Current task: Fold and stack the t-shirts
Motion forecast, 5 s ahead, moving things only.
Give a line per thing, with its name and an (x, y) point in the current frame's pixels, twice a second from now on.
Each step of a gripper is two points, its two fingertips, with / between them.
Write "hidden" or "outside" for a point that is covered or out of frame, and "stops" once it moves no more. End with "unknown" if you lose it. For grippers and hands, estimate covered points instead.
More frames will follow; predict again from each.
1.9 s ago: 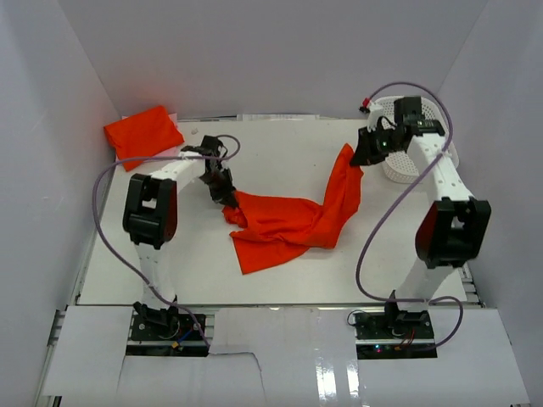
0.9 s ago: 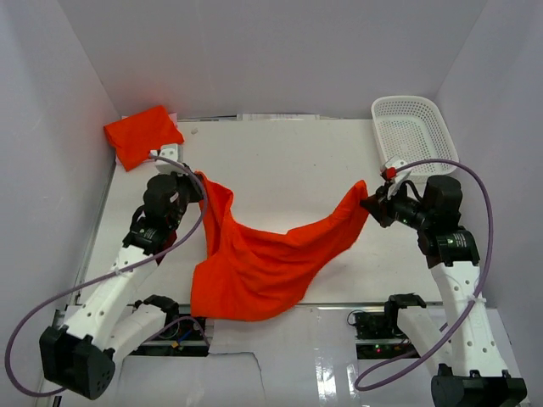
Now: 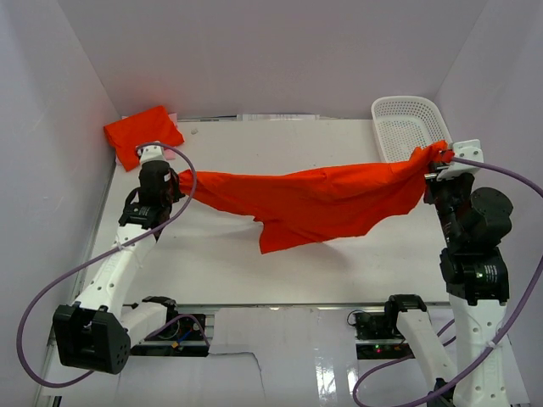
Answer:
orange t-shirt: (313, 199) (321, 169) (305, 197) (299, 177) (296, 207) (298, 233) stops
robot's left gripper: (170, 185)/(170, 185) (154, 151)/(154, 151) (163, 146)/(163, 146) (188, 130)/(188, 130) (203, 196)/(203, 196) (232, 272)/(236, 269) (212, 244)/(231, 235) (216, 209)/(233, 205) (229, 193)/(241, 194) (238, 213)/(250, 215) (240, 216)/(251, 218)
robot's right gripper: (432, 160)/(432, 160) (459, 132)/(459, 132) (394, 157)/(394, 157) (377, 130)/(377, 130) (375, 183)/(375, 183) (372, 188)/(372, 188) stops

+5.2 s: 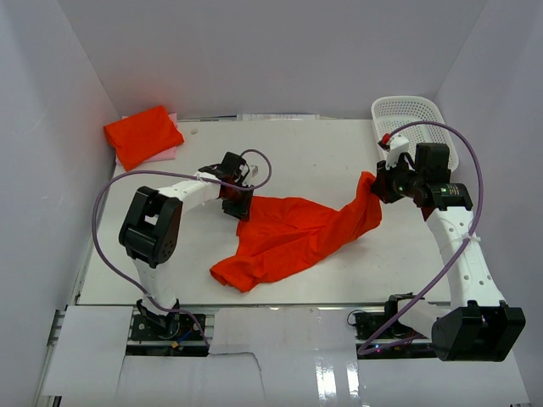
orange t-shirt: (294, 235) (294, 235) (294, 235) (288, 222) (286, 218) (289, 227) (288, 227) (288, 227) (288, 227) (288, 227) (258, 196)
robot's left gripper: (242, 217)/(249, 219) (246, 217)/(247, 217) (245, 215)/(245, 215) (237, 178)/(237, 178) (234, 224)/(234, 224) (238, 244)/(241, 244) (219, 202)/(239, 197) (220, 217)/(237, 212) (225, 223)/(234, 220) (229, 221)/(229, 221) (215, 149)/(215, 149)
robot's right gripper: (372, 188)/(372, 188) (371, 189)/(371, 189) (374, 189)/(374, 189) (377, 191)/(377, 191) (379, 199)/(379, 199) (380, 202)/(380, 202) (379, 202)/(379, 202) (377, 203)/(377, 203) (377, 203)/(377, 203) (377, 203)/(377, 203) (372, 200)/(372, 200)

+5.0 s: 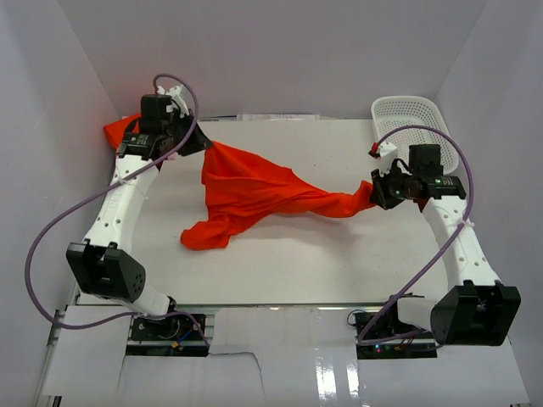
orange t-shirt: (257, 195) (280, 174) (288, 174) (259, 179) (248, 191) (238, 204) (244, 216) (255, 222) stops
robot's left gripper: (212, 144)/(212, 144) (191, 127)/(191, 127) (166, 110)/(166, 110) (151, 99)/(151, 99) (192, 94)/(192, 94) (264, 136)/(264, 136) (305, 165)/(305, 165) (322, 181)/(322, 181) stops
robot's right gripper: (371, 199)/(371, 199) (386, 149)/(386, 149) (411, 139)/(411, 139) (395, 165)/(395, 165) (373, 159)/(394, 140) (348, 163)/(355, 137) (341, 176)/(339, 154) (322, 183)/(320, 168) (319, 185)/(316, 172) (316, 195)/(312, 180) (314, 193)/(313, 186)

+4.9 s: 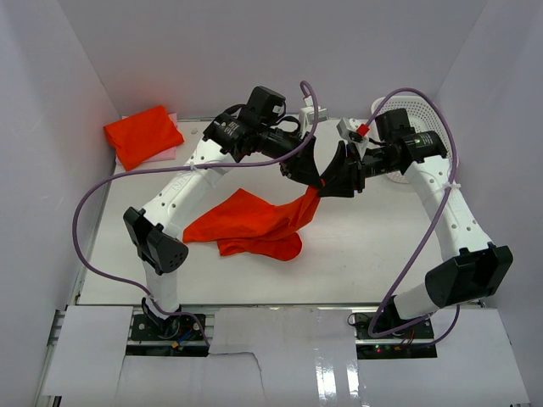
orange t-shirt: (256, 224) (256, 225) (258, 230) (267, 235) (267, 235) (267, 235) (267, 235) (267, 235) (267, 235) (264, 233) (260, 231)
robot's left gripper: (322, 185)/(322, 185) (322, 184)/(322, 184) (318, 168)/(321, 174) (307, 173)/(311, 178) (295, 182)/(299, 187) (277, 166)/(283, 169) (262, 160)/(269, 161) (262, 164)/(269, 165) (259, 168)/(267, 169) (257, 168)/(264, 169) (250, 170)/(257, 170)
robot's right gripper: (314, 194)/(312, 186) (313, 191)/(312, 187) (312, 189)/(312, 188) (315, 206)/(315, 206) (335, 243)/(339, 235) (353, 264)/(357, 249) (353, 281)/(353, 265) (347, 285)/(345, 270) (340, 288)/(337, 273) (336, 287)/(335, 280) (323, 262)/(323, 262)

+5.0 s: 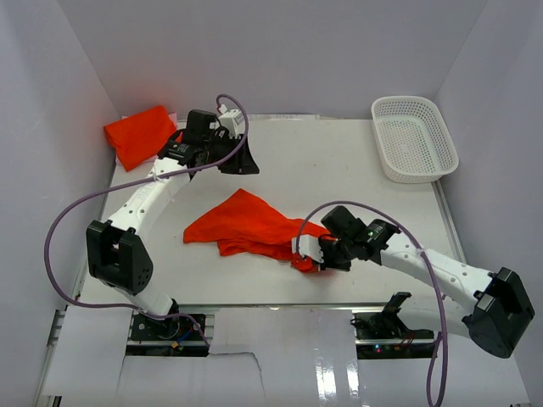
orange t-shirt: (260, 231) (260, 225) (273, 212) (289, 201) (298, 199) (298, 199) (298, 200) (298, 200) (302, 197) (305, 193) (305, 193)
robot's left gripper: (251, 169)/(259, 170) (234, 173)/(242, 174) (225, 181)/(236, 184) (227, 188)/(240, 193) (244, 220)/(256, 229) (224, 240)/(236, 247) (231, 244)/(241, 251) (236, 244)/(245, 251) (239, 244)/(239, 244) (236, 185)/(236, 185) (222, 170)/(222, 170)
robot's right gripper: (326, 267)/(326, 267) (313, 212)/(313, 212) (333, 149)/(333, 149) (362, 126)/(362, 126) (359, 128)/(359, 128) (359, 128)/(359, 128) (358, 132)/(358, 132) (358, 132)/(358, 132) (358, 135)/(358, 135) (369, 124)/(369, 124) (393, 120)/(393, 120)

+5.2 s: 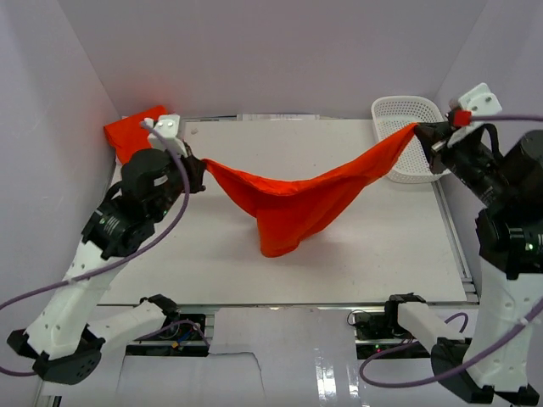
orange t-shirt: (305, 194) (286, 220) (291, 232) (312, 273) (320, 290) (293, 263) (289, 262) (285, 262) (281, 236) (280, 223) (279, 216)
robot's left gripper: (204, 162)/(204, 162) (129, 170)/(129, 170) (132, 173)/(132, 173) (78, 204)/(78, 204) (105, 196)/(105, 196) (189, 172)/(189, 172) (219, 189)/(219, 189) (212, 169)/(212, 169) (214, 156)/(214, 156) (208, 148)/(208, 148) (213, 149)/(213, 149)
robot's right gripper: (414, 123)/(414, 123) (455, 153)/(455, 153) (475, 165)/(475, 165) (519, 239)/(519, 239) (519, 242)/(519, 242) (411, 157)/(411, 157) (371, 181)/(371, 181) (353, 167)/(353, 167) (352, 149)/(352, 149) (351, 138)/(351, 138) (349, 136)/(349, 136)

